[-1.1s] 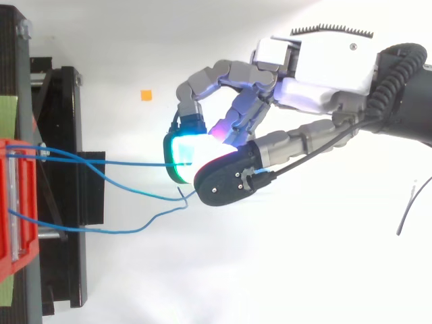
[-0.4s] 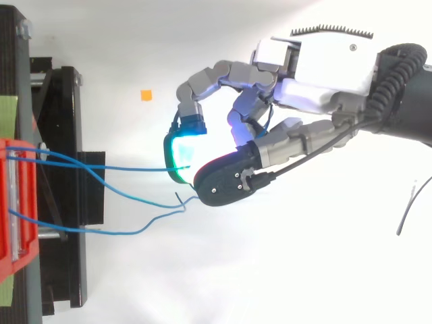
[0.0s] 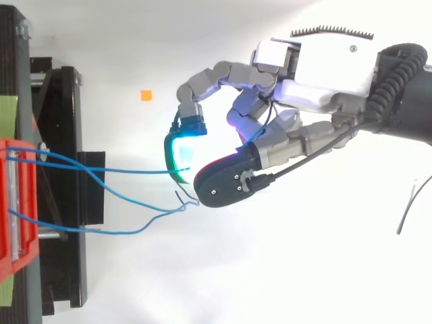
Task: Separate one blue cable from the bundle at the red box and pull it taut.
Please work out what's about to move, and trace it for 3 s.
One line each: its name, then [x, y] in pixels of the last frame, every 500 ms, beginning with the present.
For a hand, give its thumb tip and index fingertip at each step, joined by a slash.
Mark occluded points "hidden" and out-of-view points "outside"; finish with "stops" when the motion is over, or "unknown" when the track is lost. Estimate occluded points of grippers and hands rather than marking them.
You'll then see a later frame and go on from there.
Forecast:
blue cable: [149, 172] [149, 173] [149, 173] [151, 178] [163, 196] stops
blue cable with hooked end: [110, 190] [109, 191] [109, 191] [114, 191] [122, 204] stops
five-fingered robot hand: [196, 189]/[187, 181] [196, 189]/[187, 181] [196, 189]/[187, 181] [204, 192]/[196, 185] [242, 215]/[227, 205] stops

